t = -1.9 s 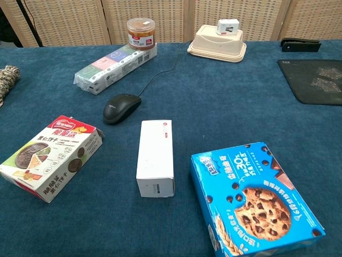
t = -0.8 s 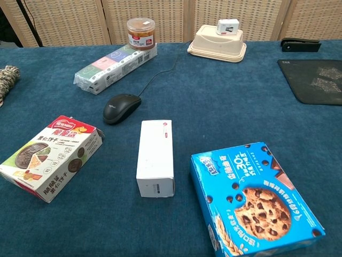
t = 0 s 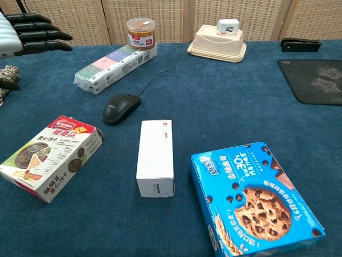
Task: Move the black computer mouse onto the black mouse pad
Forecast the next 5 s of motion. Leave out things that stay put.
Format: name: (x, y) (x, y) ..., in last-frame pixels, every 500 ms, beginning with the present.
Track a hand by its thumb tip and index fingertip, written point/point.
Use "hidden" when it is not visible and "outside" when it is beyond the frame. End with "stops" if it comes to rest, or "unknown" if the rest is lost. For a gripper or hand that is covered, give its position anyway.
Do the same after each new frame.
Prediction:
black computer mouse: (122, 109) (122, 109) (122, 109) (122, 109) (128, 101) (160, 85) (199, 83) (217, 98) (220, 107) stops
left robot hand: (19, 88)/(72, 49) (74, 100)/(131, 89) (96, 107)/(152, 102) (105, 112)/(143, 108) (114, 107)/(143, 104) (146, 93)/(174, 91) (184, 94)/(212, 92) (199, 102)/(249, 94) (194, 96)/(257, 67) (145, 69)/(188, 21) outside

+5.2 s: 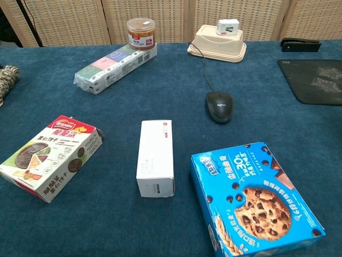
black computer mouse: (220, 107) (220, 107) (220, 107) (220, 107) (224, 105) (235, 101) (240, 98) (238, 95) (251, 73) (296, 52) (329, 63)
right robot hand: outside (270, 89)/(261, 35) (214, 97)/(210, 44) (189, 106)/(188, 55) (196, 109)/(198, 60) (222, 106)/(226, 58) (241, 109)/(246, 66) (237, 106)/(242, 84) (249, 84)/(255, 61) (292, 63)/(304, 39) (324, 74)/(339, 50)

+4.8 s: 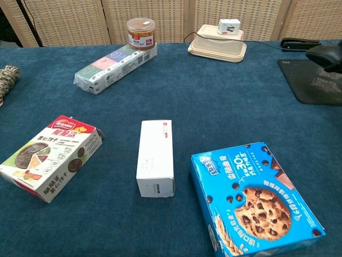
black computer mouse: (329, 58) (329, 70) (321, 80) (309, 87) (315, 89) (314, 89) (311, 88) (310, 87) stops
right robot hand: (324, 70)/(339, 46) (323, 79)/(339, 57) (314, 90)/(331, 69) (303, 96)/(318, 77) (309, 99)/(324, 78) (309, 99)/(324, 78) (308, 98)/(322, 75) (305, 98)/(322, 72) (303, 96)/(318, 71) (299, 79)/(317, 54) (309, 69)/(330, 24)

